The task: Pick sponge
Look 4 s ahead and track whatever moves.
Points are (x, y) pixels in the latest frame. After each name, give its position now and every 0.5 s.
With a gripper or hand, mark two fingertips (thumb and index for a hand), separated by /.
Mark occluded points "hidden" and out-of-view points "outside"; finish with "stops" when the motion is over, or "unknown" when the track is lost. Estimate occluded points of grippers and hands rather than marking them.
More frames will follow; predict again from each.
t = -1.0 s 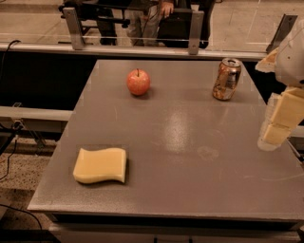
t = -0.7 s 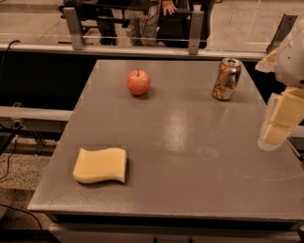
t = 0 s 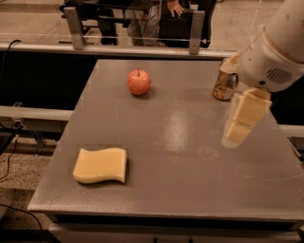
yellow sponge: (100, 165) (100, 165) (100, 165) (100, 165) (100, 165) (100, 165) (100, 165) (99, 164) (101, 156)
robot gripper: (229, 144)/(221, 68) (192, 151)/(186, 77) (159, 162)/(154, 88) (135, 176)/(128, 101) (123, 184)/(112, 112) (115, 188)/(102, 123) (111, 188)/(97, 139) (109, 179)/(98, 145) (112, 168)/(101, 140)
human hand: (183, 10)/(180, 16) (193, 10)/(188, 13) (197, 10)/(193, 12) outside outside (182, 12)/(173, 12) (173, 11)/(165, 11) outside outside

